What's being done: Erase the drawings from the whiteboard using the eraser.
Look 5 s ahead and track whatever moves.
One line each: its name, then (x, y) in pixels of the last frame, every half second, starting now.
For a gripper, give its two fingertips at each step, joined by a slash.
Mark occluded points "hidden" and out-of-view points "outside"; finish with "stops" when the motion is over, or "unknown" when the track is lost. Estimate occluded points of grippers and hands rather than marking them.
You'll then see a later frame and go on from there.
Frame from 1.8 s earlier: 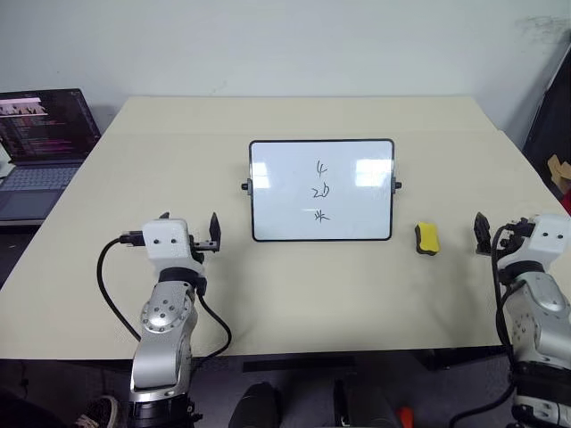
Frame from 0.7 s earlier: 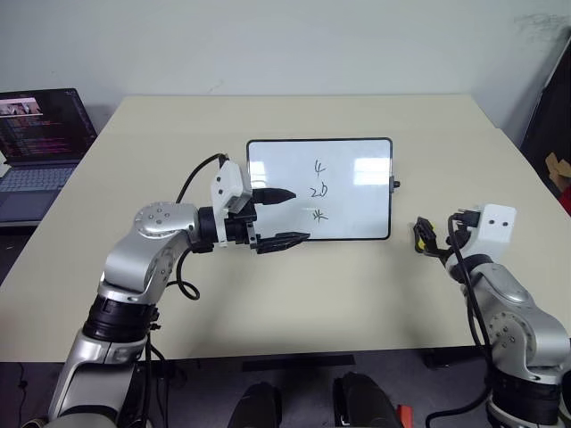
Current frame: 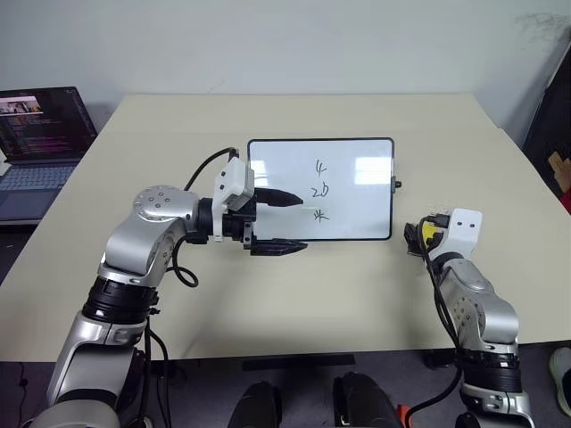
yellow and black eraser: (427, 239) (427, 239) (430, 238) (428, 230) (424, 220) (420, 210) (372, 182) (327, 154) (324, 156) (322, 155) (327, 169)
left gripper: (303, 202)/(308, 245) (300, 202)/(306, 244) (298, 205)/(305, 246) (291, 202)/(301, 241) (282, 198)/(296, 234) (273, 193)/(291, 227) (256, 176)/(281, 205) (247, 166)/(275, 191) stops
right gripper: (406, 224)/(449, 223) (416, 229)/(438, 227) (416, 228)/(440, 227) (412, 221)/(437, 218) (408, 212)/(432, 208) (404, 202)/(427, 198) (358, 178)/(378, 170) (315, 153)/(332, 143) (311, 155)/(328, 144) (309, 154)/(327, 143) (315, 168)/(332, 158)

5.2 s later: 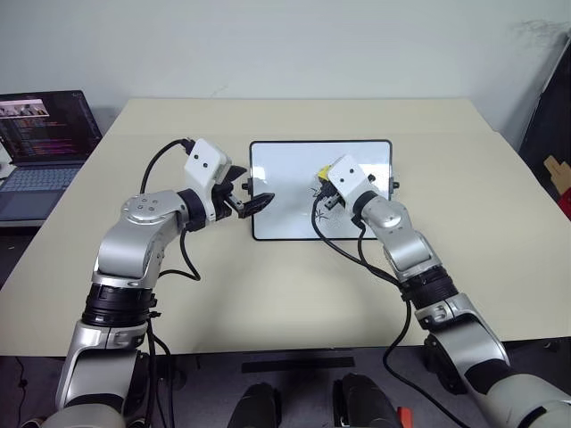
yellow and black eraser: (330, 178) (339, 166) (332, 169) (324, 171) (321, 180) (327, 198) (352, 185) (319, 182) (333, 201) (345, 202) (377, 251)
left gripper: (247, 169)/(275, 194) (246, 172)/(274, 197) (243, 181)/(271, 205) (240, 190)/(268, 213) (239, 195)/(267, 217) (244, 192)/(270, 216) (244, 193)/(272, 217) (245, 193)/(273, 217) (246, 193)/(274, 217) (244, 198)/(271, 221) (228, 215)/(256, 235)
right gripper: (318, 177)/(335, 167) (322, 164)/(340, 154) (316, 167)/(333, 157) (310, 171)/(326, 159) (307, 180)/(322, 168) (314, 200)/(328, 186) (338, 187)/(353, 174) (308, 184)/(322, 170) (320, 202)/(335, 188) (331, 203)/(345, 191) (359, 252)/(370, 238)

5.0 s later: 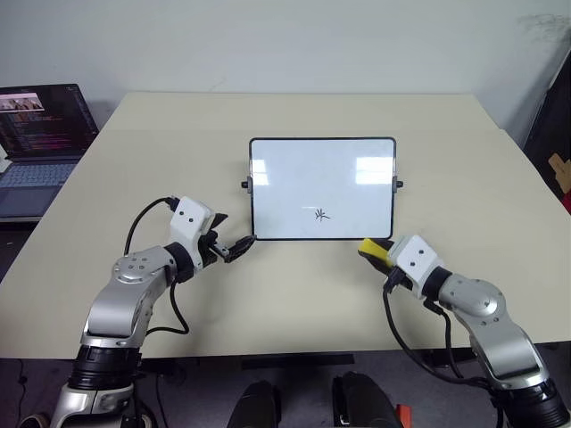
yellow and black eraser: (377, 251) (358, 243) (339, 234) (322, 231) (334, 207) (326, 234) (338, 219) (330, 227) (339, 221) (376, 211) (417, 224)
left gripper: (228, 215)/(256, 235) (234, 215)/(261, 237) (240, 214)/(266, 238) (244, 214)/(270, 239) (243, 215)/(269, 239) (244, 215)/(270, 240) (244, 216)/(270, 241) (245, 216)/(271, 240) (251, 215)/(276, 240) (278, 214)/(299, 243) (325, 217)/(341, 254)
right gripper: (359, 252)/(370, 238) (341, 244)/(351, 229) (324, 235)/(333, 220) (309, 233)/(316, 218) (320, 209)/(329, 193) (314, 236)/(320, 221) (326, 221)/(334, 206) (317, 229)/(325, 213) (326, 222)/(335, 208) (363, 208)/(377, 197) (404, 219)/(422, 212)

